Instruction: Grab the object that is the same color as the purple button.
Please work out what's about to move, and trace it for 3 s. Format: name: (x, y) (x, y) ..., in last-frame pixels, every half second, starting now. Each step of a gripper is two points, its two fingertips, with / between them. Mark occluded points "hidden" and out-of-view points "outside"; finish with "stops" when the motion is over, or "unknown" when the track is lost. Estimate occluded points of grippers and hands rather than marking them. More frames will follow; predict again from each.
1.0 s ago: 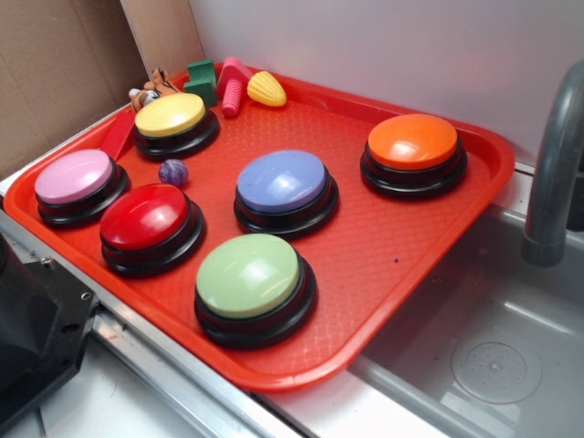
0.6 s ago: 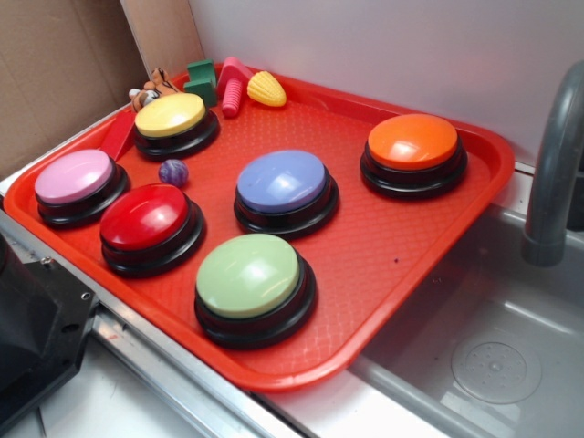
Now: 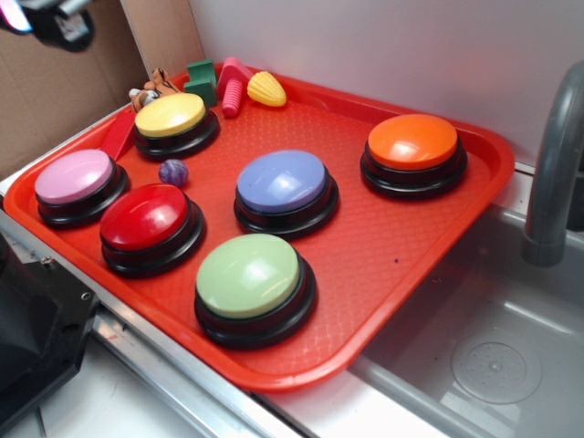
purple marbled ball: (173, 173) (173, 173) (173, 173) (173, 173) (174, 173) (175, 121) (175, 69)
robot's right gripper: (37, 37)/(82, 49) (106, 100)/(158, 113) (137, 145)/(185, 160) (150, 174)/(198, 193) (157, 181)/(199, 198) (161, 170)/(193, 181) (168, 85)/(202, 90)

